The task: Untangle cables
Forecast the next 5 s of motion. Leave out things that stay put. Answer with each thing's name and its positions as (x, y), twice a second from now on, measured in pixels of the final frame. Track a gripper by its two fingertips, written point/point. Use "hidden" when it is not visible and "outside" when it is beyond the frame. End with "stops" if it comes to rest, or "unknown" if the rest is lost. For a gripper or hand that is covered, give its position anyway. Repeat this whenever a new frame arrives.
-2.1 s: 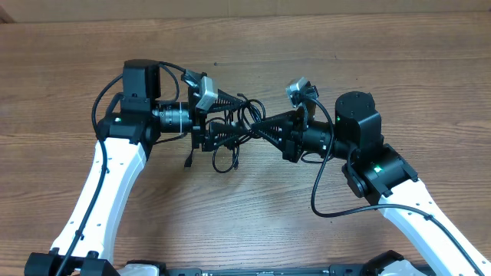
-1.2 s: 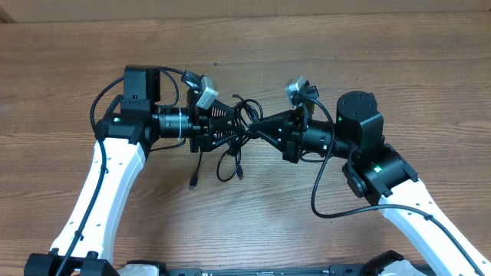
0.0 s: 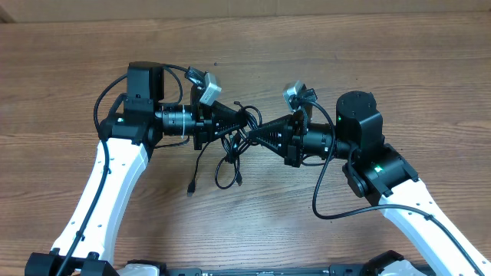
tangled black cables: (234, 142) (236, 140) (232, 147) (236, 150) (244, 153) (247, 151) (247, 148) (245, 146) (248, 148) (253, 152) (251, 151)
robot's left gripper: (246, 121)/(246, 121) (244, 118)/(244, 119) (235, 123)/(236, 123) (234, 123)/(234, 123) (245, 129)/(245, 129) (241, 128)/(241, 128) (235, 126)/(235, 126) (228, 124)/(228, 124) (237, 128)/(237, 127) (247, 132)/(247, 132) (238, 129)/(238, 129)
robot's right gripper: (252, 133)/(252, 133) (247, 144)/(260, 127) (252, 133)/(272, 117) (257, 135)/(273, 119) (262, 130)/(266, 126) (264, 127)/(264, 127) (264, 127)/(264, 127) (261, 126)/(271, 123) (258, 130)/(275, 117) (267, 124)/(267, 124) (268, 129)/(268, 129)

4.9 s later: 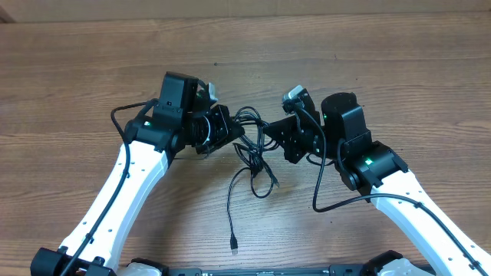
tangled black cables: (252, 151) (248, 150) (244, 150) (240, 144) (234, 140) (255, 112) (270, 115) (281, 109) (284, 119) (246, 129) (231, 136)
robot's left gripper: (241, 130)/(241, 130) (232, 134)/(232, 134) (225, 137)/(226, 137) (221, 136)/(221, 136) (216, 130)/(216, 130) (248, 101)/(248, 101) (263, 110)/(263, 110) (270, 123)/(270, 123) (262, 120)/(262, 120) (240, 125)/(240, 125) (219, 137)/(219, 137)
robot's right gripper: (268, 129)/(268, 129) (268, 130)/(268, 130) (264, 131)/(264, 130) (261, 128)/(261, 128) (255, 132)/(278, 123) (256, 133)/(280, 125) (262, 129)/(291, 122) (293, 112)/(331, 111) (308, 110)/(347, 113) (296, 115)/(333, 116) (293, 117)/(329, 117)

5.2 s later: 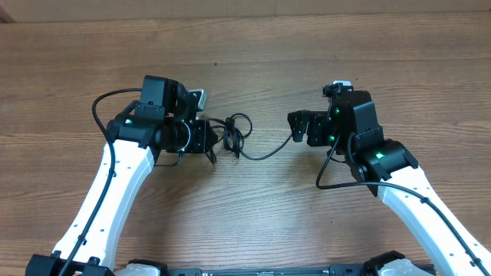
tangled black cables: (226, 140) (220, 148) stops
robot's left gripper: (207, 139)/(217, 139) (181, 141)/(217, 142) (186, 132)/(221, 134) (200, 145)/(234, 145) (205, 150)/(230, 148) (215, 148)/(220, 147) (211, 146)/(226, 145) (213, 145)/(225, 144) (213, 144)/(225, 143) (212, 147)/(225, 146) (219, 145)/(219, 145)

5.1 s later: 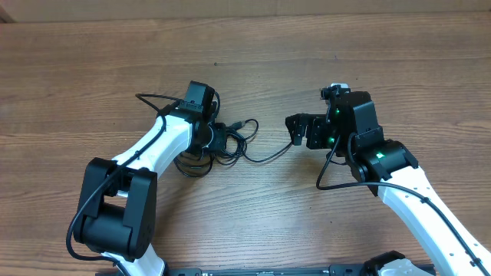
tangled black cables: (222, 150) (239, 126) (236, 135) (244, 139) (246, 141) (245, 143) (244, 144) (244, 145) (246, 146) stops
robot's left gripper: (219, 145)/(219, 145) (226, 120)/(226, 120) (226, 124)/(226, 125) (237, 130)/(237, 130) (240, 129)/(240, 129) (240, 129)/(240, 129) (240, 129)/(240, 129) (238, 128)/(238, 128) (238, 126)/(239, 126) (249, 128)/(249, 128) (249, 127)/(249, 128)
robot's right gripper: (289, 122)/(324, 121) (279, 124)/(310, 116) (265, 149)/(280, 122) (268, 145)/(283, 122) (283, 141)/(308, 126) (298, 148)/(327, 138) (299, 143)/(330, 138) (273, 142)/(296, 125) (268, 153)/(287, 130) (265, 149)/(280, 119) (274, 137)/(275, 135)

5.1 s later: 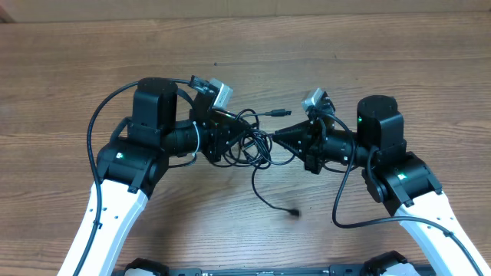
tangled black cables: (249, 147) (242, 144) (226, 143) (237, 141) (244, 142) (246, 143) (245, 142) (242, 141) (240, 140) (246, 140) (249, 137)
robot's left gripper: (249, 127)/(249, 127) (229, 126)/(229, 126) (222, 124)/(223, 124) (232, 122)/(232, 122) (245, 123)/(245, 123) (246, 124)/(246, 124) (245, 124)/(245, 124) (242, 122)/(242, 123) (239, 122)/(239, 122) (249, 121)/(249, 121) (250, 116)/(251, 117)
robot's right gripper: (275, 136)/(275, 136) (283, 125)/(283, 125) (276, 125)/(300, 114) (274, 131)/(298, 117) (267, 147)/(286, 124) (268, 153)/(287, 128) (277, 145)/(304, 128) (281, 134)/(311, 117) (285, 132)/(317, 105) (268, 150)/(286, 124) (263, 152)/(277, 131)

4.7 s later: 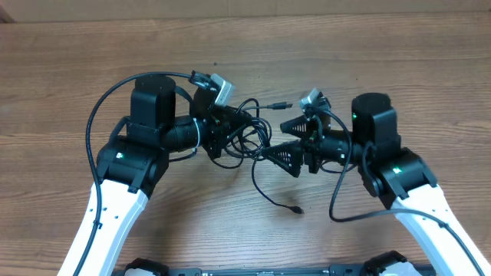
tangled black cables: (249, 140) (250, 136) (251, 141) (251, 141) (251, 142) (247, 138) (247, 150) (249, 163) stops
robot's left gripper: (250, 119)/(250, 119) (251, 114)/(251, 114) (256, 117)/(257, 117) (257, 117)/(257, 117) (257, 114)/(258, 114) (258, 114)/(258, 114) (221, 116)/(250, 124) (209, 113)/(246, 121) stops
robot's right gripper: (265, 151)/(281, 127) (263, 153)/(276, 133) (261, 148)/(265, 141) (262, 147)/(268, 137) (264, 143)/(270, 135) (265, 140)/(265, 140) (265, 141)/(265, 141) (265, 141)/(265, 140) (269, 154)/(284, 142) (269, 167)/(287, 164) (265, 168)/(290, 164)

